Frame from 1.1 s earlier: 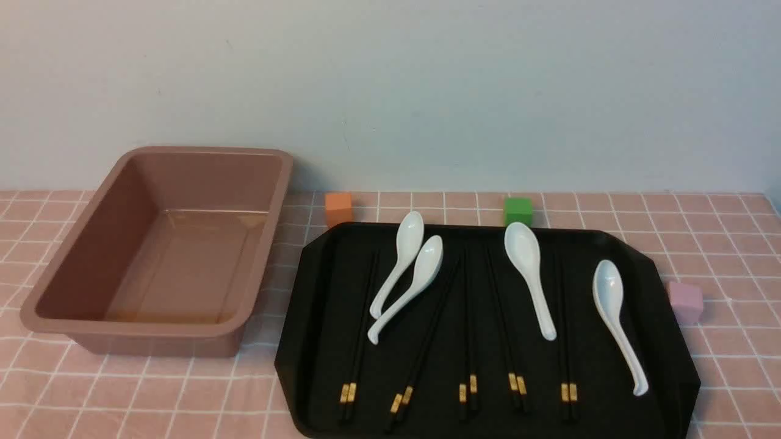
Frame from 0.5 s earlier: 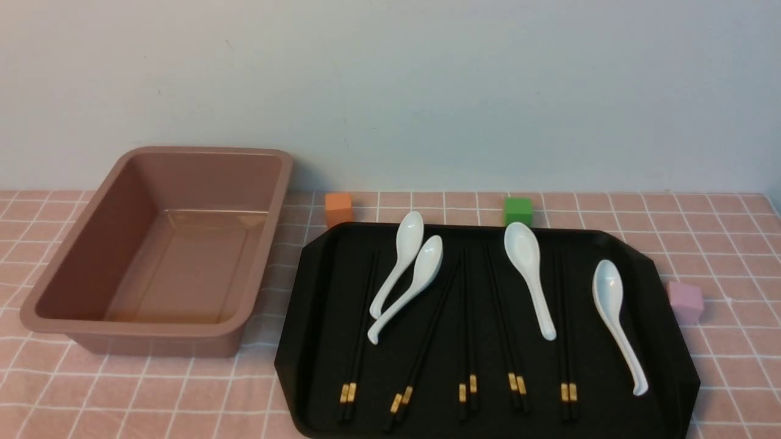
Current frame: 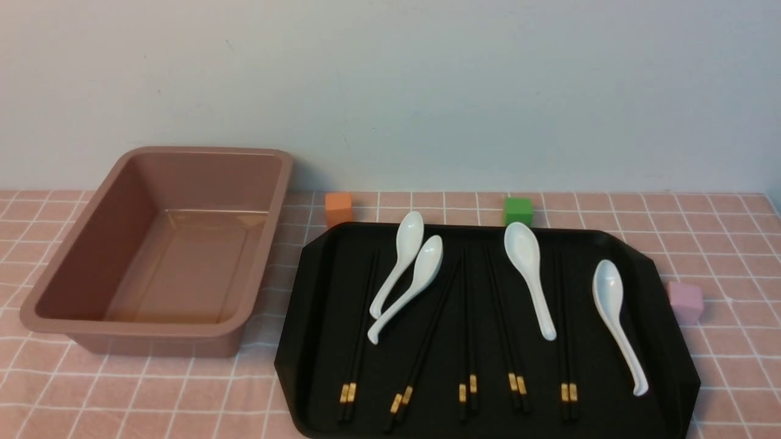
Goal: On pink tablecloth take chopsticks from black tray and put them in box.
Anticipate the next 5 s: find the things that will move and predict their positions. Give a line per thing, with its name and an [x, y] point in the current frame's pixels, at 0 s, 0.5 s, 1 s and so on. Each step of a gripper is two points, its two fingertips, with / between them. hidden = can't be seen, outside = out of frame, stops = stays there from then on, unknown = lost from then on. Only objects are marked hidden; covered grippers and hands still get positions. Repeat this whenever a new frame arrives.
pair of black chopsticks with gold bands: [359, 338] [359, 338] [359, 338] [359, 338] [359, 338] [359, 338] [359, 338] [356, 337] [351, 337] [288, 300] [220, 260]
robot's left gripper: outside outside [74, 390]/[74, 390] [276, 383]/[276, 383] [368, 391]/[368, 391] [343, 399]/[375, 403] [336, 382]/[368, 387] [340, 386]/[358, 389] [340, 380]/[353, 381] [283, 252]/[299, 253] [163, 266]/[178, 267]

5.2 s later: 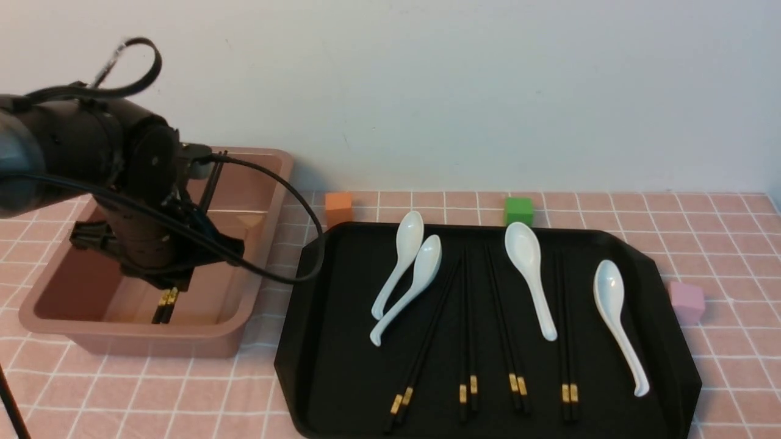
pair of black chopsticks with gold bands: [189, 241] [209, 270] stops
robot's left gripper: [172, 283]/[186, 284] [157, 284]/[191, 286] [173, 222]/[185, 220] [354, 334]/[354, 334] [327, 342]/[327, 342] [279, 406]/[279, 406] [276, 424]/[276, 424] [81, 425]/[81, 425] outside stops

